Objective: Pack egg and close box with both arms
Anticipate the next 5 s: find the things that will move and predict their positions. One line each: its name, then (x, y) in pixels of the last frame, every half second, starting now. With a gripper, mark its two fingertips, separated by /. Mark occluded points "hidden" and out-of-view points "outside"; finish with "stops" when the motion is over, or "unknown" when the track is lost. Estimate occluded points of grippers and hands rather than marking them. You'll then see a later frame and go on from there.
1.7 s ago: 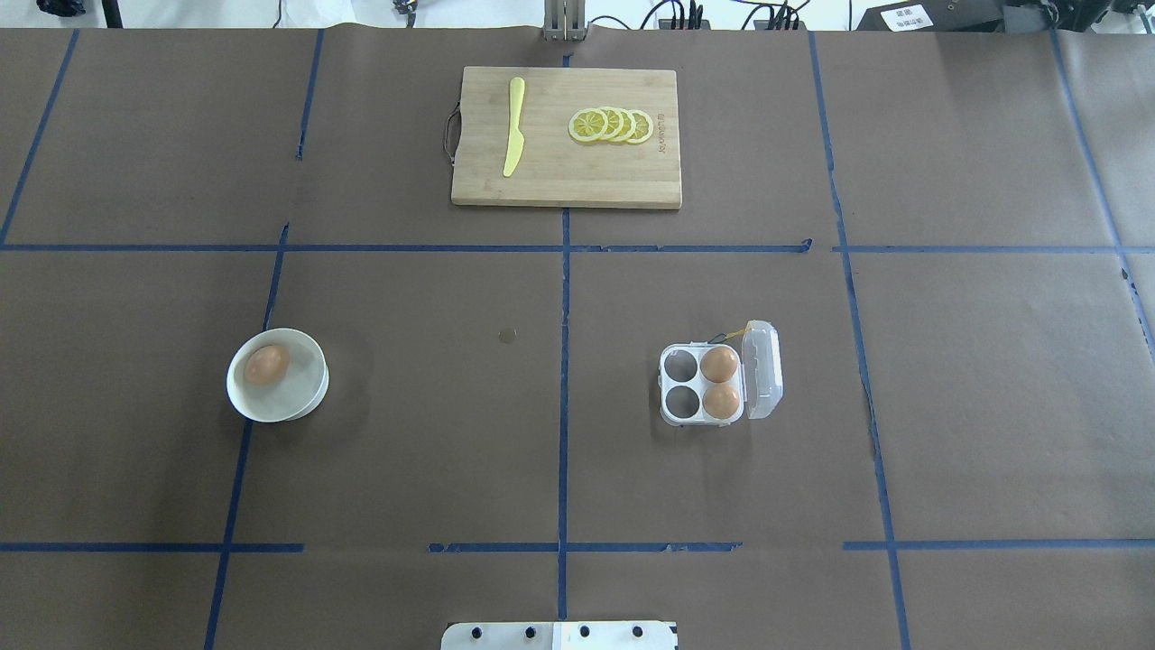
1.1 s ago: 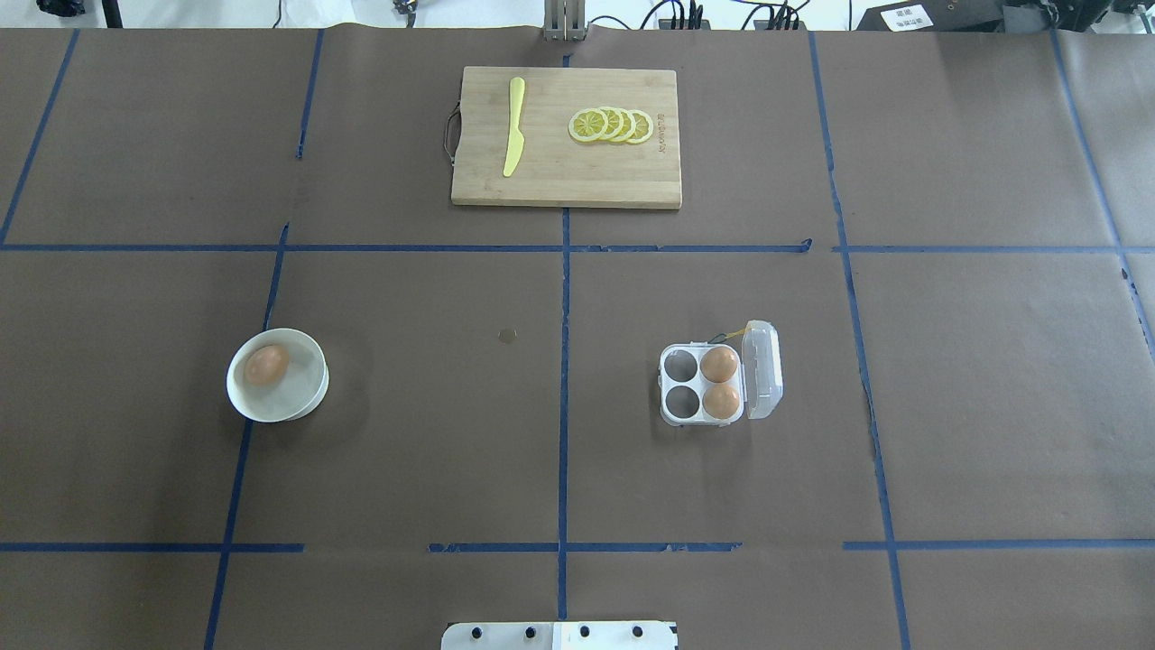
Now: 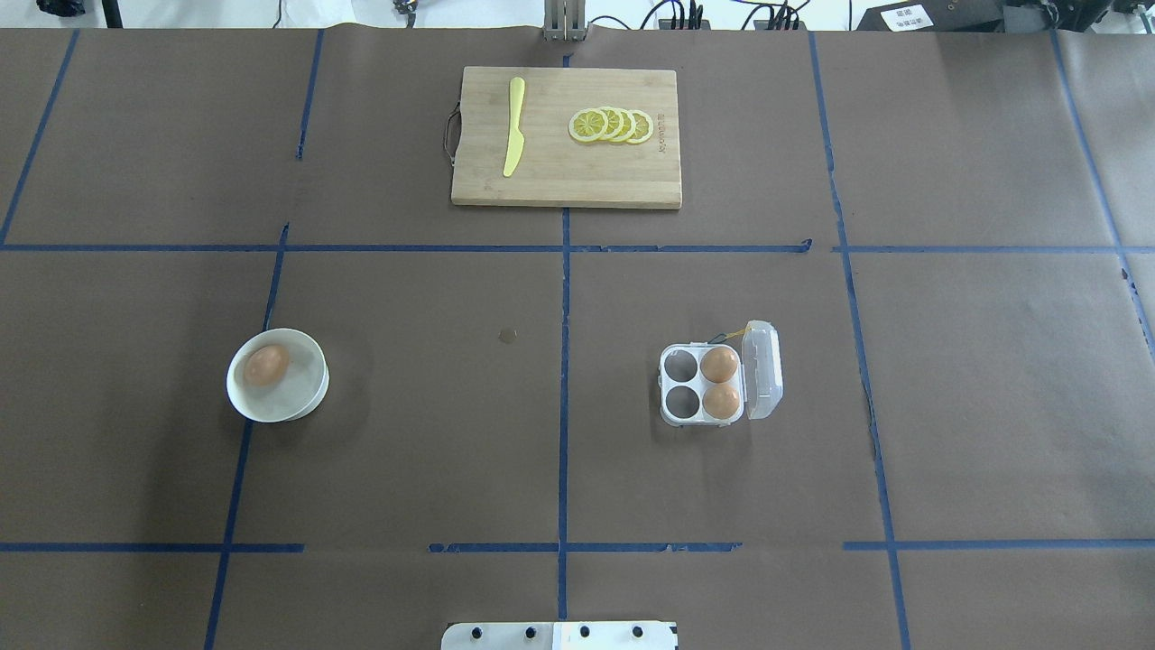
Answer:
robot's left gripper: outside outside outside/(31, 217) (124, 251)/(180, 271) (215, 313)/(260, 326) (251, 338)/(293, 351) (262, 359)/(301, 372) stops

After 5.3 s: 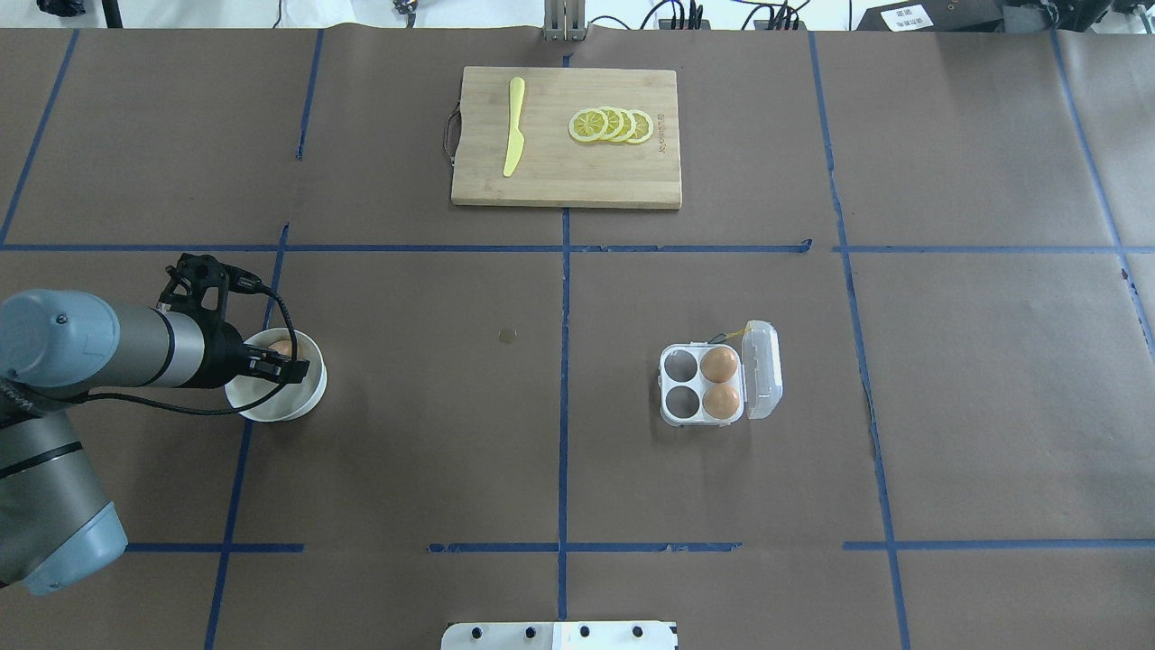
brown egg: (281, 354) (288, 352) (289, 352) (288, 352) (283, 350) (298, 329) (374, 293) (482, 286) (594, 318) (657, 353) (688, 377)
robot's left gripper: (264, 356)/(305, 369) (272, 352)/(312, 364) (271, 352)/(311, 364) (275, 353)/(310, 364) (272, 351)/(302, 361) (264, 342)/(294, 356) (365, 264)/(394, 279) (477, 247)/(503, 266) (585, 302)/(609, 331) (664, 341)/(685, 373) (680, 362)/(701, 393)

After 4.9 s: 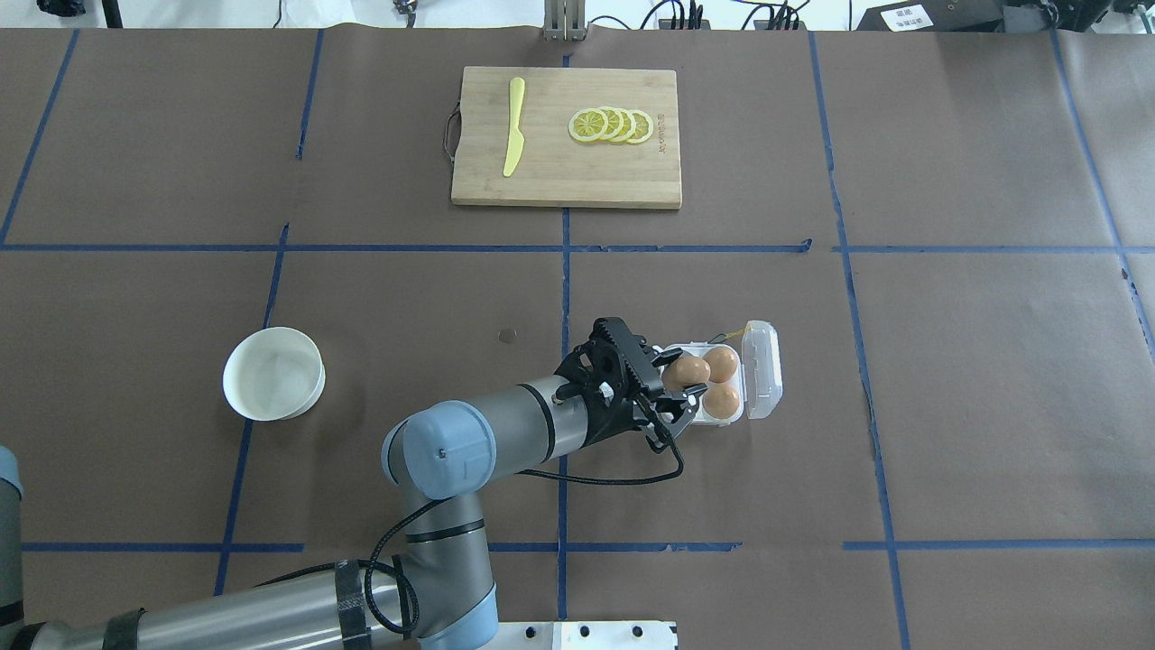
brown egg: (688, 374) (690, 383) (694, 383) (695, 383) (695, 385) hidden hidden hidden hidden (682, 401) (682, 401)
robot's left gripper: (680, 356)/(701, 387) (681, 366)/(701, 397) (686, 366)/(706, 396) (687, 367)/(707, 397) (687, 368)/(707, 398) (683, 363)/(709, 403) (675, 343)/(715, 403) (625, 296)/(668, 355) (415, 220)/(464, 271) (168, 162)/(229, 205) outside

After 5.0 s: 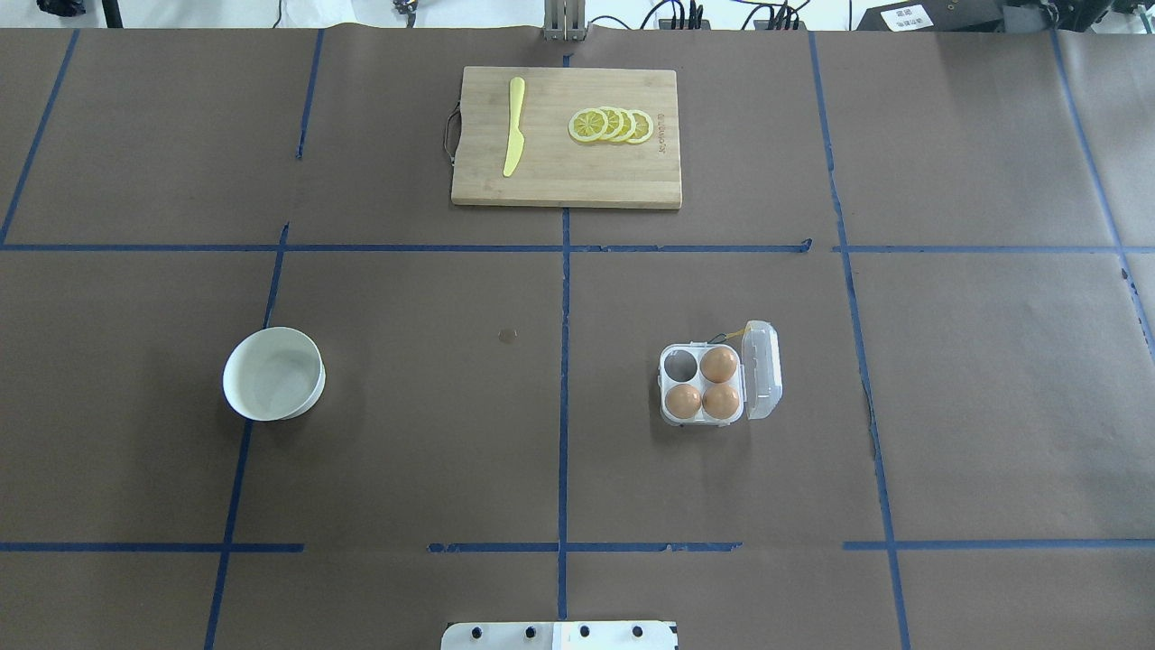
robot's right gripper: outside outside (1011, 288)/(1079, 289) (820, 353)/(884, 359) (715, 357)/(777, 364) (730, 329)/(796, 338) (872, 282)/(942, 273) (1151, 253)/outside outside outside outside

